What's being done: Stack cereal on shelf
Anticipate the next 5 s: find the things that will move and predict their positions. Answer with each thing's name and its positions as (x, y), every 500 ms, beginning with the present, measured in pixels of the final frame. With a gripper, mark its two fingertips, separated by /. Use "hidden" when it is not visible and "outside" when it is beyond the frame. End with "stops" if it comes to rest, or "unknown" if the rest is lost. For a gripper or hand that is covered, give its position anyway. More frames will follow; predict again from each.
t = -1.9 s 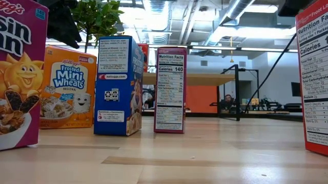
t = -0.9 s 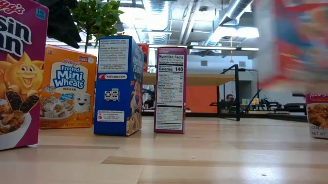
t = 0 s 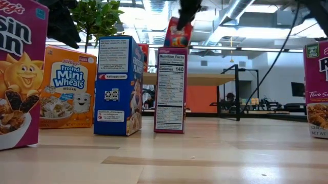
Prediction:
red Froot Loops cereal box: (177, 37) (167, 51) (168, 54) (168, 55) (168, 55) (166, 55) (163, 55) (161, 55) (161, 55) (161, 55) (158, 55)
robot's right gripper: (178, 30)/(178, 33) (168, 41)/(167, 42) (165, 41)/(165, 43) (164, 42)/(164, 43) (166, 42)/(166, 44) (167, 43)/(167, 45) (165, 42)/(165, 44) (162, 39)/(162, 42) (171, 25)/(172, 29) (188, 31)/(188, 32) (170, 52)/(170, 53)

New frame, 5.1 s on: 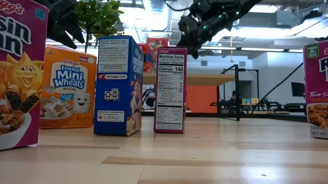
red Froot Loops cereal box: (157, 55) (148, 56) (146, 56) (146, 56) (145, 56) (144, 56) (143, 56) (142, 56) (142, 56) (142, 56) (138, 55)
robot's right gripper: (169, 55)/(169, 56) (158, 65)/(158, 65) (149, 65)/(149, 65) (161, 63)/(162, 63) (158, 60)/(158, 60) (155, 56)/(155, 56) (153, 52)/(153, 53) (154, 50)/(155, 50) (154, 56)/(154, 56) (149, 57)/(149, 57) (149, 59)/(149, 59)

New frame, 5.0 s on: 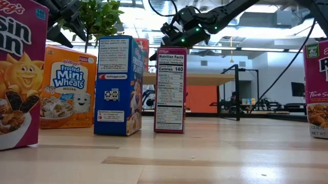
robot's right gripper: (149, 59)/(149, 59) (151, 57)/(151, 57) (138, 54)/(138, 54) (132, 53)/(132, 54) (132, 52)/(132, 52) (133, 51)/(133, 51) (133, 51)/(134, 51) (133, 47)/(134, 47) (135, 47)/(136, 47) (147, 44)/(148, 44) (155, 63)/(155, 63)

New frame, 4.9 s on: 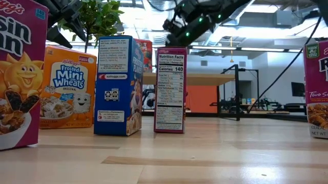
robot's right gripper: (156, 59)/(156, 60) (149, 66)/(149, 66) (154, 64)/(154, 64) (153, 56)/(153, 56) (149, 53)/(149, 53) (151, 51)/(152, 51) (147, 58)/(147, 58) (150, 58)/(151, 58) (151, 61)/(152, 61) (146, 64)/(146, 64) (146, 66)/(147, 66)

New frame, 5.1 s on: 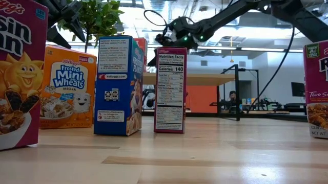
robot's left gripper: (72, 47)/(85, 41) (74, 49)/(86, 42) (78, 48)/(87, 40) (80, 47)/(85, 41) (80, 48)/(84, 40) (79, 50)/(83, 43) (79, 50)/(83, 42) (85, 44)/(89, 31) (87, 46)/(90, 35) stops
robot's right gripper: (148, 64)/(149, 64) (182, 38)/(184, 39) (240, 12)/(243, 22) outside/(322, 14) outside outside (320, 11)/(316, 27) (313, 13)/(307, 29) outside outside outside

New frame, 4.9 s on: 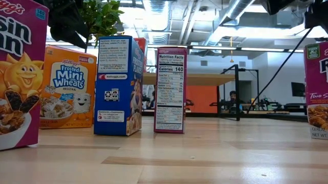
purple Raisin Bran cereal box: (327, 91) (324, 90) stops
robot's right gripper: outside outside (304, 0)/(302, 26) outside outside outside outside outside outside outside outside/(327, 63)

